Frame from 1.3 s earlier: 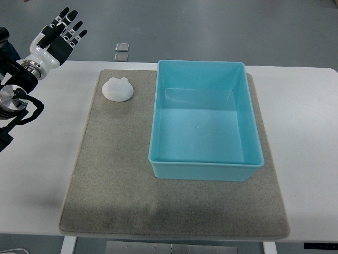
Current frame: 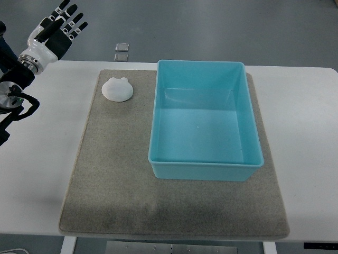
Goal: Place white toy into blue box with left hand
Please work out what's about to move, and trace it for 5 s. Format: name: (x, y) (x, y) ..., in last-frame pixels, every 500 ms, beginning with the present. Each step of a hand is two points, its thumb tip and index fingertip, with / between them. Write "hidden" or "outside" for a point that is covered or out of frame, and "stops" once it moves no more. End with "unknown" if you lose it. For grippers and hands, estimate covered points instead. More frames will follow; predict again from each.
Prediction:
white plush toy: (117, 90) (117, 90) (117, 90) (117, 90) (117, 90) (117, 90) (117, 90) (117, 90) (116, 91) (120, 64) (175, 64)
black and white robot hand: (76, 6)/(68, 0) (106, 44)/(97, 17) (101, 58)/(95, 26) (101, 78)/(101, 39) (98, 94)/(107, 55) (106, 102)/(118, 64) (113, 106)/(126, 71) (116, 105)/(127, 78) (117, 100)/(124, 83) (123, 70)/(126, 53) (176, 71)/(182, 51)

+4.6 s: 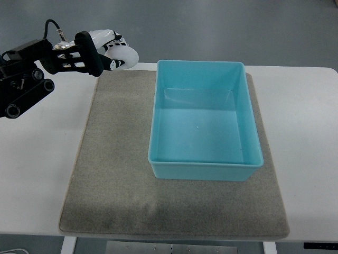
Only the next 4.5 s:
white plush toy: (121, 57) (189, 66) (204, 117) (204, 130) (203, 133) stops
black and white robot hand: (124, 63)/(127, 46) (189, 74)/(196, 54) (202, 124)/(216, 106) (194, 139)/(221, 111) (193, 122)/(219, 78) (173, 62)/(179, 19) (113, 17)/(105, 5) (83, 4)/(73, 0) (85, 18)/(77, 15) (86, 25)/(78, 23)

